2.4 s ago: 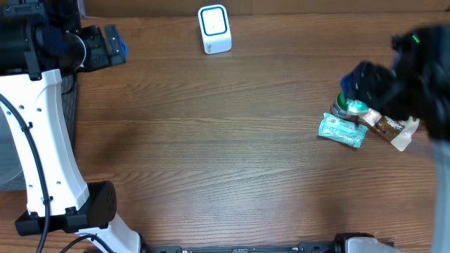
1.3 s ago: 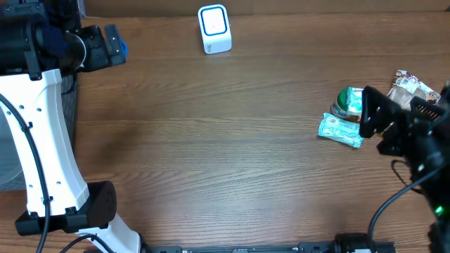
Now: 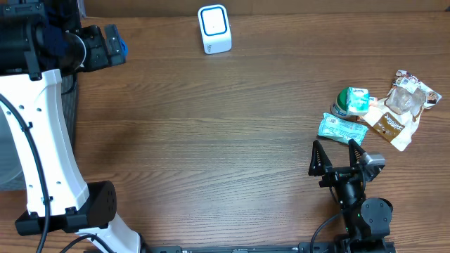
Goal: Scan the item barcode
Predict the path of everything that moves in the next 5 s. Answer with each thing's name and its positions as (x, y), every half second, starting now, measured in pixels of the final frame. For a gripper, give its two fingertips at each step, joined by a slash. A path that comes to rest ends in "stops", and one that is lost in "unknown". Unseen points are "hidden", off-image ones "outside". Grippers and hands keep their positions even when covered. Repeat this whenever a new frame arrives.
robot's left gripper: (79, 63)/(123, 50) (79, 63)/(123, 50) (79, 63)/(123, 50) (76, 55)/(120, 42) (68, 53)/(115, 43) (88, 82)/(132, 76) (95, 72)/(137, 68) (97, 68)/(139, 64) (101, 64)/(142, 62) (102, 66)/(143, 64) (102, 87)/(142, 82)

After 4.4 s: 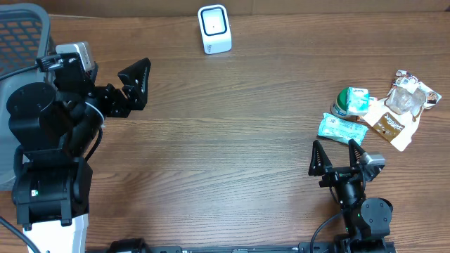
robot's left gripper: (102, 64)/(143, 62) (106, 81)/(145, 77) (85, 95)/(131, 94) (99, 115)/(142, 117) (108, 130)/(148, 132) (120, 142)/(157, 144) (122, 147)/(158, 147) stops

